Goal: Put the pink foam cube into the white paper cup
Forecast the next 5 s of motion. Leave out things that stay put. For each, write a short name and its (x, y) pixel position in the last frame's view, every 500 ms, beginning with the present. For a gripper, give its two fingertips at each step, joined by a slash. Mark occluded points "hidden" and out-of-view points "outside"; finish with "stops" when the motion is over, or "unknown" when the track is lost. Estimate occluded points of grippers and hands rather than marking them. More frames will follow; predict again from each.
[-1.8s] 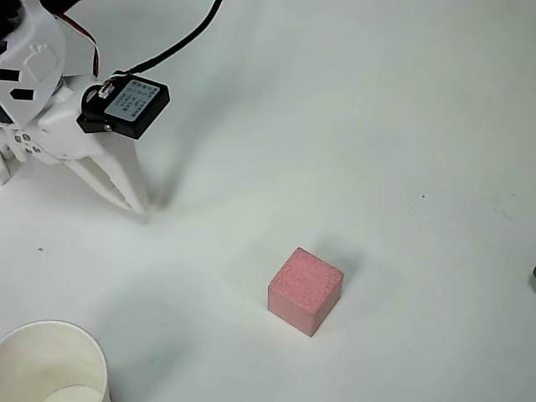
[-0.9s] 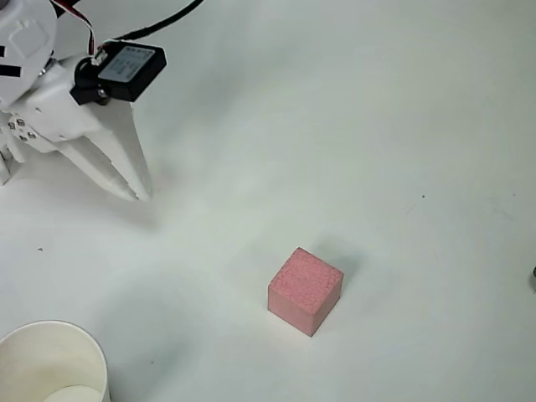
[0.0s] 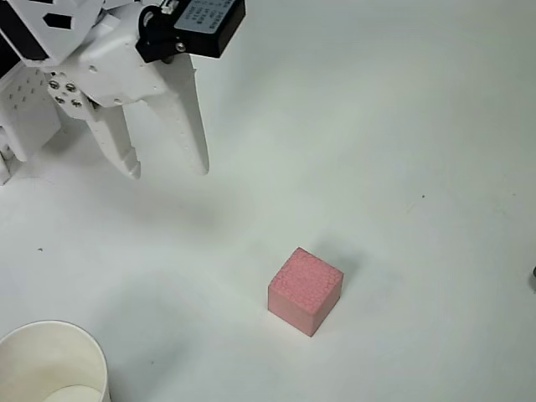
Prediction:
pink foam cube: (306, 291) (306, 291) (306, 291) (306, 291) (306, 291) (306, 291) (306, 291) (306, 288) (306, 267) (287, 258) (241, 267)
gripper: (202, 193)/(229, 144) (253, 233)/(289, 165) (311, 248)/(337, 175) (347, 265)/(368, 191) (354, 283)/(374, 208) (351, 298)/(370, 224) (346, 315)/(365, 244) (343, 311)/(354, 272) (343, 291)/(353, 253) (331, 270)/(342, 229) (285, 294)/(301, 253)

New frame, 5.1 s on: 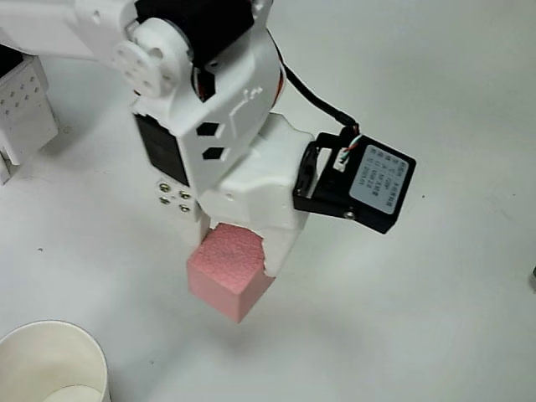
pink foam cube: (231, 270) (137, 268) (86, 281) (51, 296) (31, 310) (29, 344) (27, 367) (59, 399) stops
gripper: (271, 292)/(288, 250) (173, 292)/(199, 250) (120, 309)/(150, 267) (82, 323)/(116, 280) (48, 338)/(86, 295) (54, 373)/(91, 329) (61, 390)/(103, 336) (65, 396)/(129, 308) (171, 256)/(183, 237) (164, 157)/(164, 157) (219, 207)/(219, 207)

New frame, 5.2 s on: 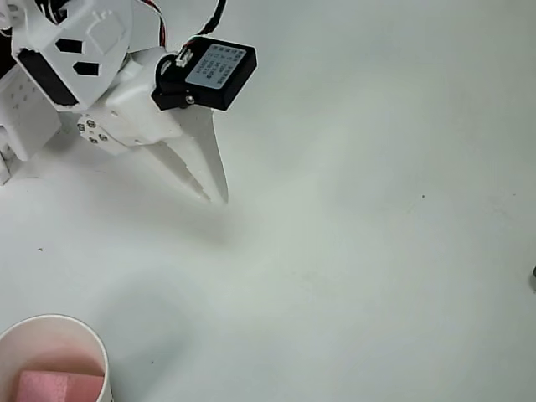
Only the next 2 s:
gripper: (221, 219)/(221, 219) (190, 234)/(190, 234) (178, 235)/(178, 235) (125, 228)/(125, 228) (132, 220)/(132, 220)

